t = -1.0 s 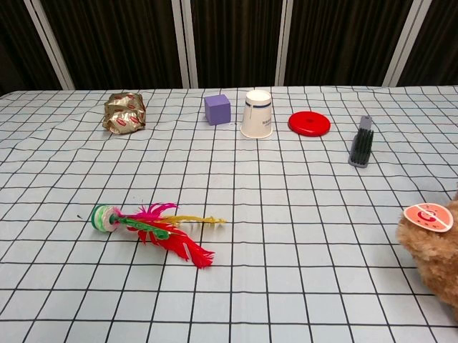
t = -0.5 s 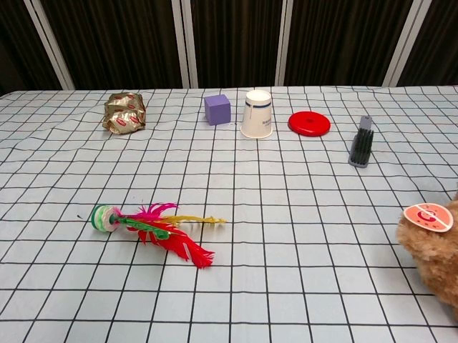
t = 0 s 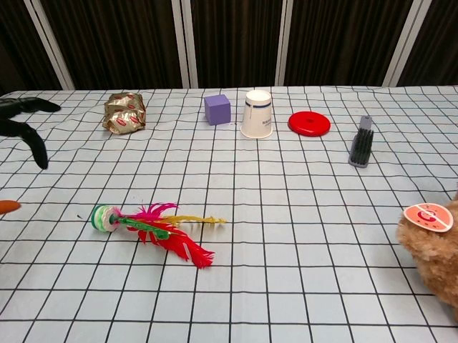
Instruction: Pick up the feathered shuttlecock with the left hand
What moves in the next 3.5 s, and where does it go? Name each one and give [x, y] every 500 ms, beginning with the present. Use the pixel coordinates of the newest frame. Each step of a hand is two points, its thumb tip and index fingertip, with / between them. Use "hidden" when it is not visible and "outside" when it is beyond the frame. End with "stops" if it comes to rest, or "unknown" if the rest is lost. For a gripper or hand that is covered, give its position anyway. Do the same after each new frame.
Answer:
colorful feathered shuttlecock: [153, 229] [153, 229] [153, 229] [154, 225] [130, 187] [100, 170] [98, 177] [81, 182]
left robot hand: [19, 205]/[44, 167] [118, 242]/[134, 215] [151, 236]/[156, 224] [153, 225]/[155, 218] [109, 179]/[109, 173] [77, 162]/[76, 157] [74, 166]/[72, 159] [59, 187]/[83, 144]

